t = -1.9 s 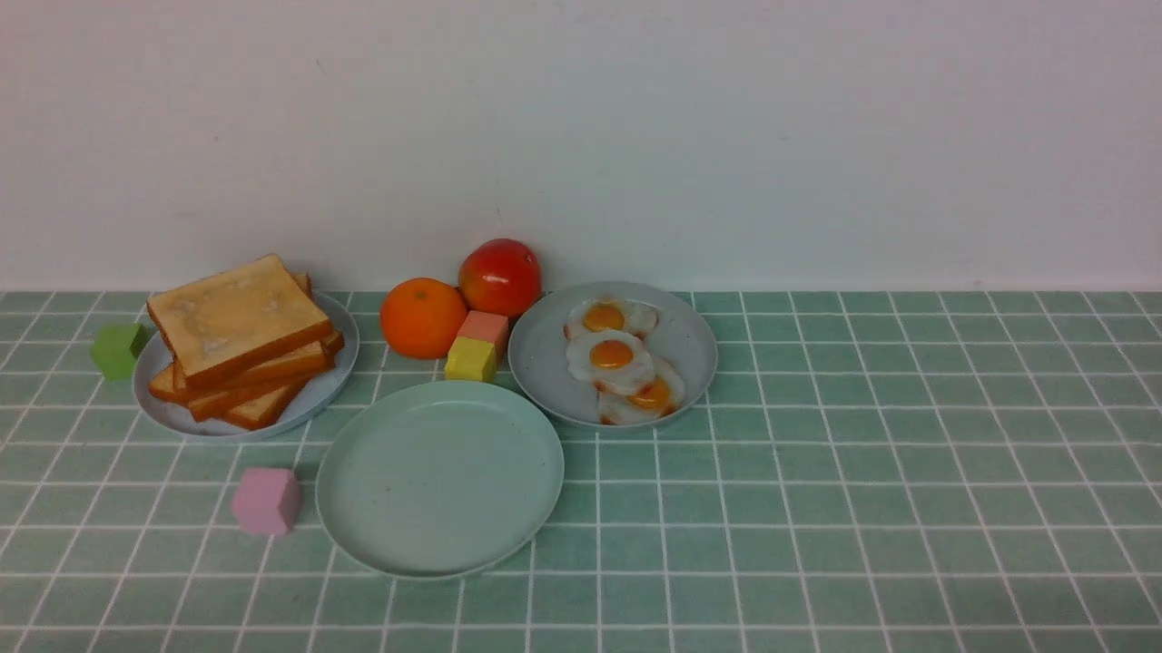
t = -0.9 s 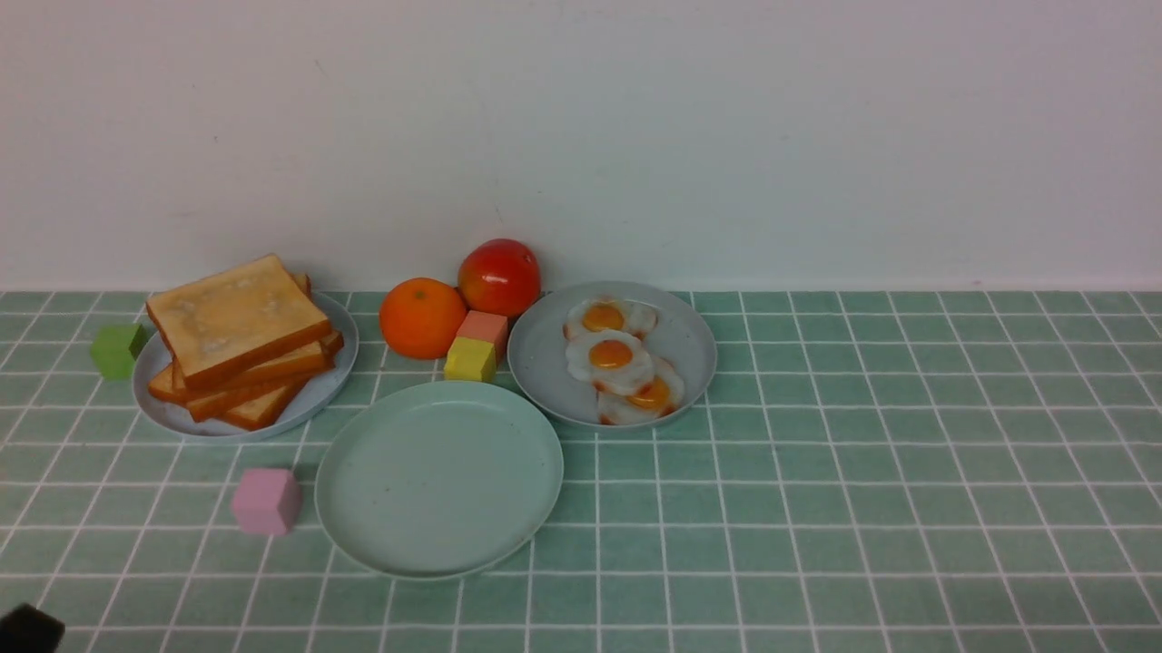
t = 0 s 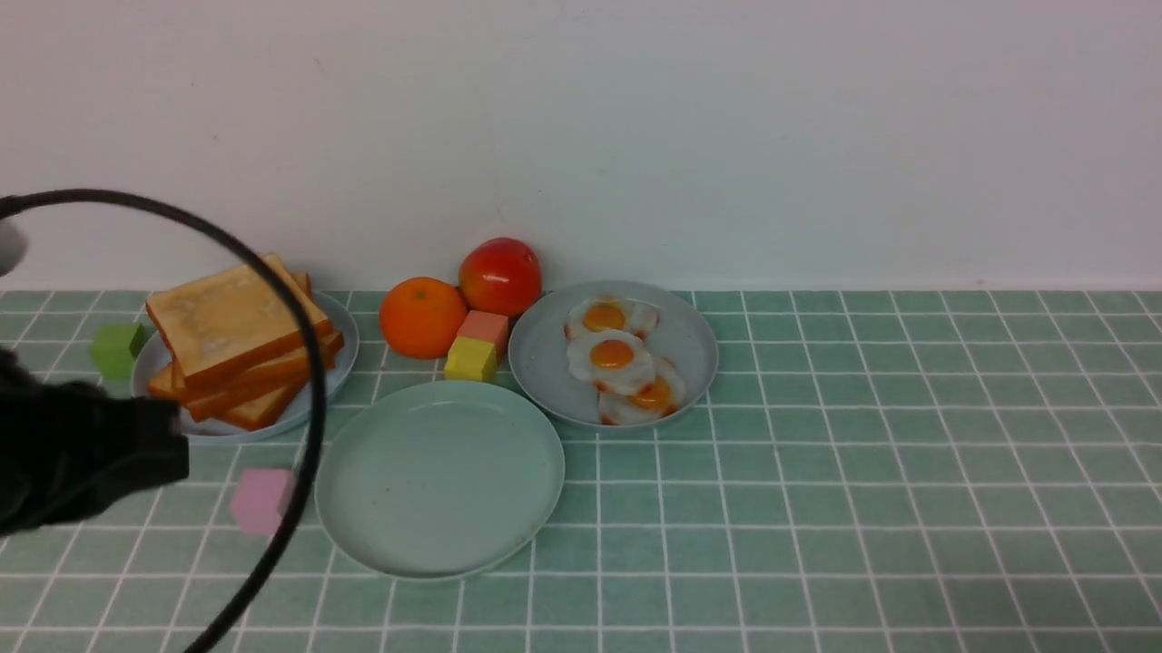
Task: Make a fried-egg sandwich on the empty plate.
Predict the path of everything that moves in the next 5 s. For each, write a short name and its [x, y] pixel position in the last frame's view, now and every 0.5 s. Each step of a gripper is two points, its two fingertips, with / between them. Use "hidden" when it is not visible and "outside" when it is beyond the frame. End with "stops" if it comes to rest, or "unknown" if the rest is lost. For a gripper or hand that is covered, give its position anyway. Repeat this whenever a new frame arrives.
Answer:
toast slice: [240, 321] [240, 321] [240, 321] [240, 321] [240, 321] [240, 321] [225, 327] [226, 321] [406, 459] [443, 477] [443, 482]
robot's left gripper: [170, 462]/[170, 462] [226, 390]/[226, 390] [240, 312]/[243, 313] [249, 307]/[288, 335] [255, 312]/[291, 338] [253, 311]/[286, 339] [260, 331]/[285, 351] [231, 281]/[235, 283] [463, 463]/[467, 467] [489, 475]/[500, 488] [433, 285]/[488, 314]
robot's right gripper: outside outside outside [1158, 504]/[1160, 501] [1154, 487]/[1157, 483] [1154, 489]/[1158, 484] [1151, 473]/[1156, 467] [1149, 493]/[1154, 486] [1157, 543]/outside [1154, 585]/outside [868, 445]/[914, 428]

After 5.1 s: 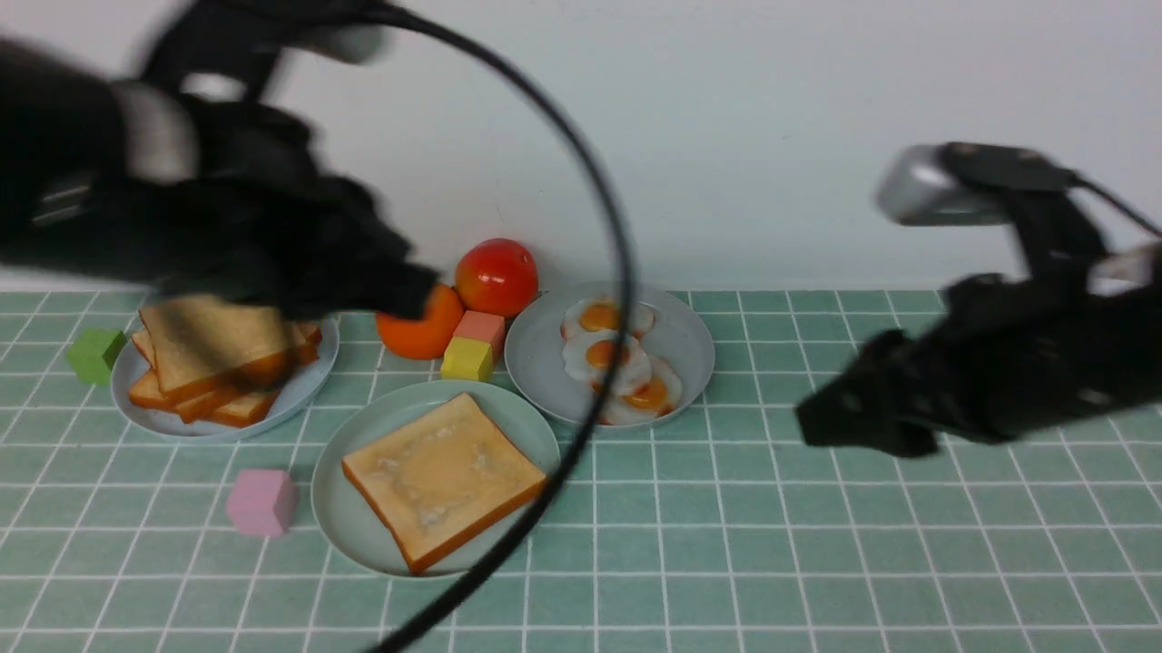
fried egg: [610, 359] [610, 359] [610, 359] [606, 360] [603, 361] [603, 361] [603, 361] [600, 361] [592, 350] [512, 380] [434, 468]
robot's left gripper: [389, 260]/[414, 271] [171, 510]/[171, 510] [147, 531]/[147, 531] [149, 531]/[150, 531] [150, 531]/[150, 531] [153, 540]/[153, 540] [153, 540]/[154, 541] [153, 540]/[155, 541] [147, 536]/[150, 537] [125, 520]/[128, 522] [124, 524]/[128, 526]
robot's right gripper: [814, 429]/[860, 418] [651, 356]/[691, 355] [621, 328]/[658, 332] [615, 335]/[651, 337] [604, 330]/[637, 334] [615, 339]/[646, 341] [613, 338]/[630, 340] [619, 346]/[624, 346] [643, 309]/[646, 308] [474, 347]/[477, 346] [446, 426]/[450, 424]

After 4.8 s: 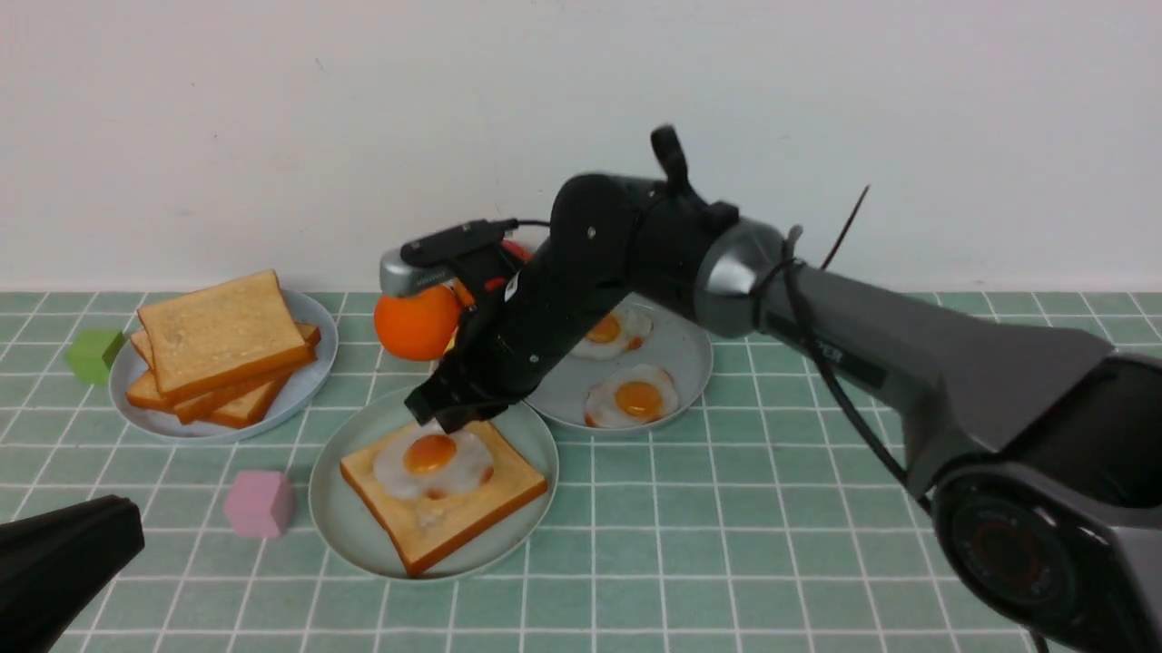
toast slice: [225, 336] [225, 336] [225, 336] [225, 336] [225, 336] [225, 336] [225, 336] [223, 334] [213, 329] [291, 373] [427, 455]
robot's left gripper: [124, 523]/[128, 525] [128, 531]/[131, 533] [226, 645]/[231, 647] [308, 447]/[308, 447] [227, 336]/[228, 337] [217, 318]/[251, 360] [228, 339]/[259, 383] [232, 350]/[253, 377] [236, 358]/[241, 365] [316, 336]/[325, 341] [482, 466]/[488, 474]
robot's right gripper: [442, 412]/[445, 410] [444, 440]/[466, 427] [567, 291]/[586, 276] [1044, 336]/[1046, 335] outside outside outside outside outside outside outside

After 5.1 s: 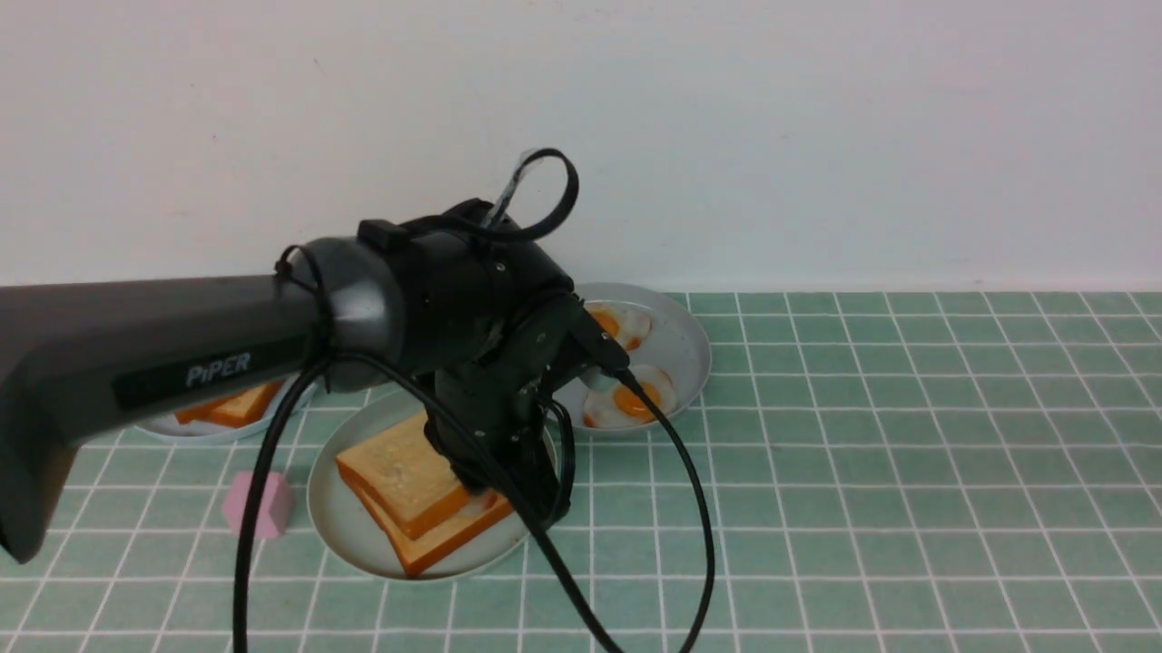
robot's left gripper: [478, 472]/[484, 480] [470, 475]/[485, 495] [483, 472]/[519, 508] [400, 376]/[400, 376] [167, 614]/[167, 614] outside outside outside outside [93, 646]/[93, 646] outside

